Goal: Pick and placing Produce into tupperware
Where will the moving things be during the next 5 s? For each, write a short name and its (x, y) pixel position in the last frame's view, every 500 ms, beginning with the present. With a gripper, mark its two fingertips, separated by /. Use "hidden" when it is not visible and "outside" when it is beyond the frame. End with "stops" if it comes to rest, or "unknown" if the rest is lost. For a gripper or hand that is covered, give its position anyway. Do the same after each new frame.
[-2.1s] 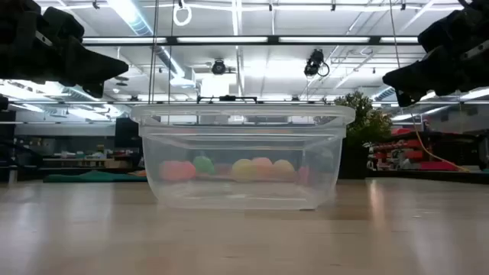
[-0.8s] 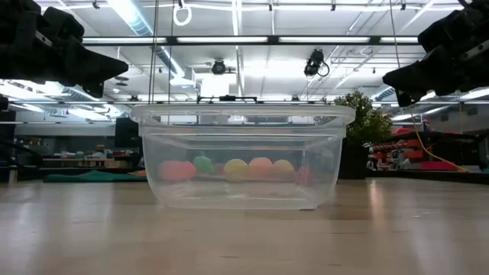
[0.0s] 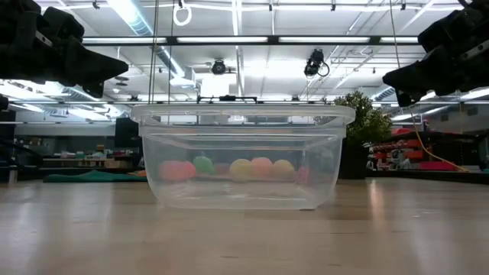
robot's left gripper: (128, 69)/(126, 67) (127, 68)/(126, 67) (127, 69)/(126, 67) (128, 68)/(126, 66) (128, 58)/(127, 56) (128, 57)/(126, 56) (128, 57)/(126, 55) (131, 62)/(131, 61) (133, 65)/(133, 64) (133, 65)/(133, 64) (128, 58)/(128, 56)
robot's right gripper: (384, 79)/(384, 79) (384, 79)/(384, 79) (384, 79)/(384, 79) (384, 79)/(384, 79) (384, 79)/(384, 79) (384, 79)/(384, 79) (384, 79)/(384, 79) (379, 76)/(379, 76) (369, 84)/(369, 84) (362, 78)/(362, 78) (359, 60)/(359, 60)

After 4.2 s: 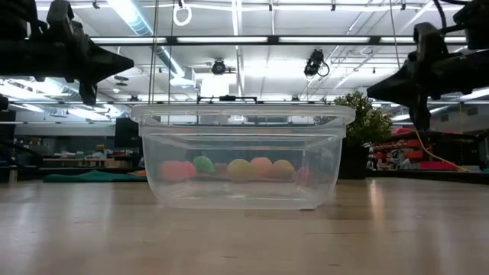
robot's left gripper: (133, 64)/(133, 64) (129, 66)/(129, 65) (128, 44)/(128, 42) (147, 20)/(147, 17) (181, 17)/(182, 15) (185, 29)/(185, 28) (175, 44)/(176, 44) (170, 54)/(171, 53) (166, 57)/(167, 57) stops
robot's right gripper: (366, 93)/(366, 93) (360, 71)/(360, 71) (353, 47)/(353, 47) (318, 30)/(318, 30) (290, 13)/(290, 13) (277, 34)/(277, 34) (266, 69)/(268, 72) (269, 115)/(275, 120) (271, 138)/(283, 141) (275, 160)/(287, 160) (275, 168)/(287, 166)

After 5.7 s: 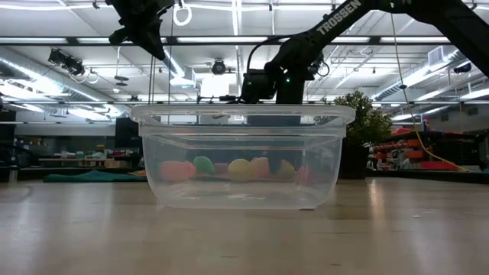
yellow lemon: (283, 170) (283, 170) (281, 170) (283, 156) (288, 136) (304, 101) (323, 65) (348, 32) (404, 7) (374, 29) (300, 53)
robot's left gripper: (163, 59)/(164, 59) (163, 59)/(164, 59) (163, 59)/(164, 59) (163, 59)/(164, 59) (163, 59)/(164, 59) (163, 59)/(164, 59) (163, 59)/(164, 58) (155, 63)/(155, 63) (152, 58)/(153, 57) (151, 48)/(151, 47) (150, 49)/(151, 48)
robot's right gripper: (272, 172)/(285, 171) (277, 175)/(287, 174) (276, 175)/(284, 175) (281, 171)/(289, 171) (283, 138)/(290, 140) (278, 87)/(285, 94) (303, 57)/(306, 69) (354, 38)/(349, 54) (428, 6)/(408, 33) (392, 42)/(377, 66) (291, 49)/(289, 70)

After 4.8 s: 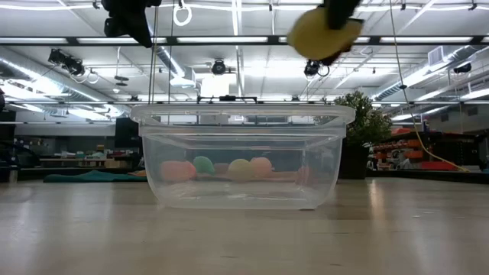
yellow lemon: (324, 33) (273, 75) (260, 114) (251, 151) (252, 161) (258, 164) (282, 171) (295, 171) stops
robot's left gripper: (150, 47)/(151, 46) (145, 54)/(146, 53) (144, 60)/(145, 59) stops
robot's right gripper: (329, 37)/(324, 62) (275, 75)/(272, 91) (265, 126)/(265, 135) (254, 162)/(257, 166) (256, 176)/(258, 178) (263, 177)/(266, 179) (271, 146)/(275, 153) (283, 34)/(291, 53) (367, 23)/(364, 36) (441, 115)/(439, 120) (371, 132)/(378, 141)

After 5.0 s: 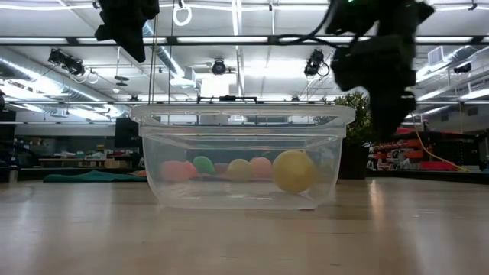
robot's left gripper: (143, 62)/(144, 61) (151, 59)/(153, 58) (156, 57)/(158, 56) stops
robot's right gripper: (371, 132)/(378, 141) (323, 140)/(334, 151) (313, 160)/(325, 169) (303, 155)/(315, 166) (306, 150)/(310, 162) (308, 152)/(296, 153) (317, 158)/(300, 159) (317, 183)/(301, 181) (312, 182)/(304, 181) (309, 177)/(302, 176) (278, 134)/(275, 135)

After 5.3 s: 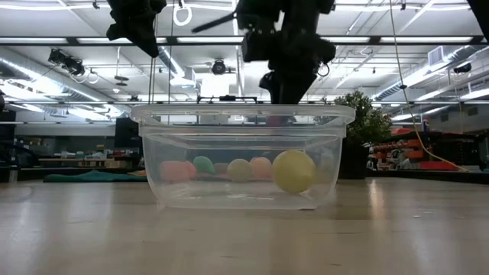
red strawberry: (280, 122) (278, 93) (269, 91) (267, 125) (269, 149) (268, 159) (267, 177) stops
robot's left gripper: (156, 57)/(158, 56) (156, 57)/(158, 56) (156, 57)/(158, 56) (156, 57)/(157, 56) (156, 57)/(157, 56) (156, 57)/(157, 56) (155, 57)/(157, 56) (151, 82)/(153, 80) (176, 87)/(178, 86) (191, 117)/(193, 113) (198, 123)/(195, 119)
robot's right gripper: (281, 119)/(276, 121) (282, 96)/(275, 101) (274, 91)/(266, 97) (270, 133)/(262, 135) (273, 153)/(265, 153) (276, 153)/(265, 153) (265, 94)/(259, 99) (301, 79)/(301, 84) (320, 83)/(325, 89) (322, 85)/(328, 92) (336, 91)/(338, 96)

